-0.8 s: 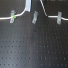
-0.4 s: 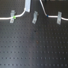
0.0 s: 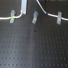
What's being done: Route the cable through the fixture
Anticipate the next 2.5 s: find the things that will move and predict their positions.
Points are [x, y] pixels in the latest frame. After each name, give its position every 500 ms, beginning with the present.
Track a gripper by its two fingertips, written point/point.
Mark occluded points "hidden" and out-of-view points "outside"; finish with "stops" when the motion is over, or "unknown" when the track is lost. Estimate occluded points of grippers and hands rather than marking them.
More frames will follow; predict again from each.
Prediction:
white cable with colored markers: [33, 12] [33, 13] [34, 14] [34, 14] [34, 15] [34, 15]
robot gripper: outside outside [34, 9]/[34, 8] [33, 10]/[33, 9] [33, 11]/[33, 10] [33, 13]/[33, 11]

